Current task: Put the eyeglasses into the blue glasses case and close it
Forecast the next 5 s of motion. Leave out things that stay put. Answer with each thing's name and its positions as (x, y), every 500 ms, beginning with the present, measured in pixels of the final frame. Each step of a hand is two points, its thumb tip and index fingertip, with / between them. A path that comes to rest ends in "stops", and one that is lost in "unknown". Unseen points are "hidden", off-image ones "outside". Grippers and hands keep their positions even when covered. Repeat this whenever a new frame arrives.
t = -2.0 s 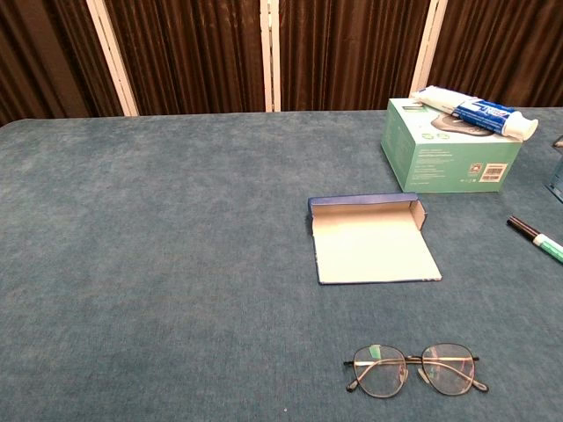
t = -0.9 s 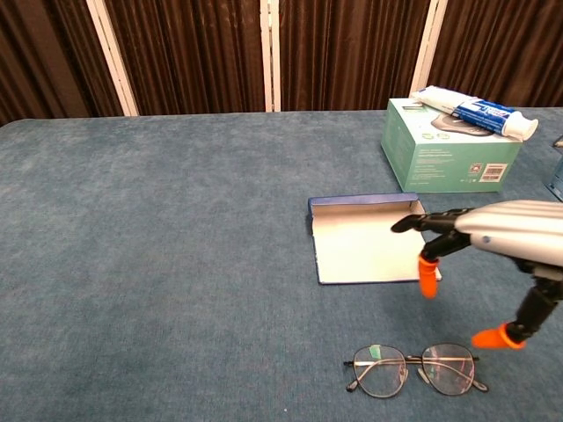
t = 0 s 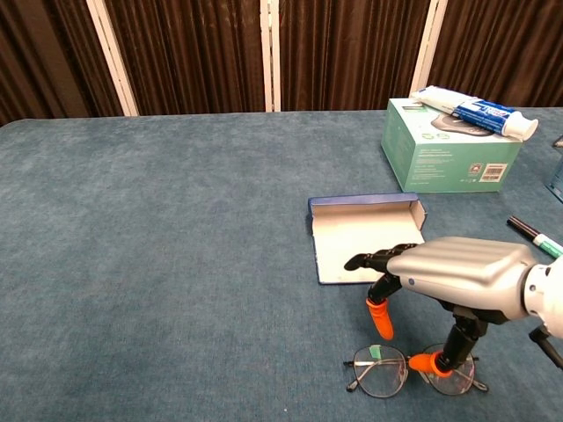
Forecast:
thin-framed eyeglasses: (415, 370) (416, 372) (414, 360) (396, 305) (376, 236) (369, 226) (367, 225) (366, 225) (365, 224) (369, 219) (369, 218)
five-fingered robot hand: (411, 362)/(389, 338) (408, 369)/(392, 352) (409, 355)/(406, 348) (398, 303)/(399, 297) (376, 233)/(377, 227) (371, 224)/(360, 203) (372, 227)/(337, 171) (360, 239)/(316, 168) (346, 243)/(306, 174) (351, 226)/(315, 160) (369, 227)/(330, 163)

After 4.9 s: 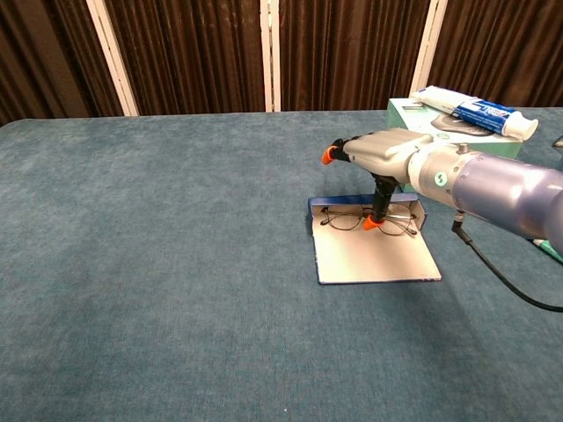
thin-framed eyeglasses: (369, 219) (370, 216) (370, 216) (370, 216) (370, 216) (370, 216) (370, 216) (369, 215) (364, 210) (363, 208) (363, 225)
blue glasses case: (372, 238) (372, 238) (372, 238) (372, 238) (372, 238) (372, 238) (372, 238) (371, 236) (366, 221) (363, 215) (366, 228)
five-fingered robot hand: (364, 228)/(325, 163) (383, 225)/(344, 164) (383, 229)/(334, 163) (403, 266)/(341, 195) (400, 284)/(339, 216) (397, 287)/(342, 223) (394, 288)/(347, 232) (393, 283)/(357, 241) (386, 257)/(360, 236) (379, 242)/(366, 233) (389, 241)/(380, 234)

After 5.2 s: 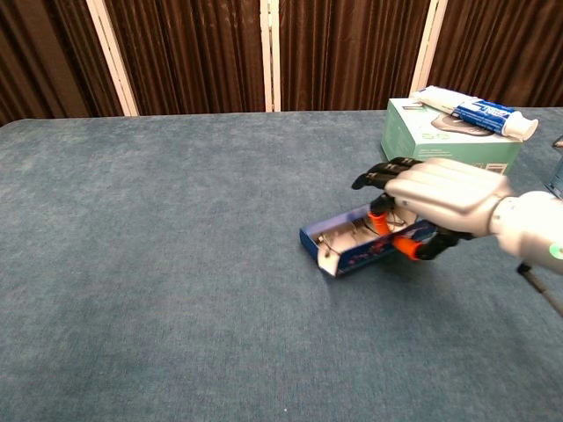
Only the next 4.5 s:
thin-framed eyeglasses: (362, 234) (401, 268) (404, 282) hidden hidden hidden hidden hidden hidden hidden
blue glasses case: (367, 235) (407, 266) (408, 280) (398, 282) (393, 282) (393, 282) (393, 282) (397, 283) (401, 285) (401, 285)
five-fingered robot hand: (394, 241)/(386, 235) (445, 255)/(435, 252) (432, 263)/(420, 261) (412, 266)/(373, 239) (407, 267)/(332, 203) (425, 276)/(338, 211) (430, 307)/(347, 257) (419, 306)/(355, 272) (445, 282)/(365, 220) (483, 247)/(396, 156)

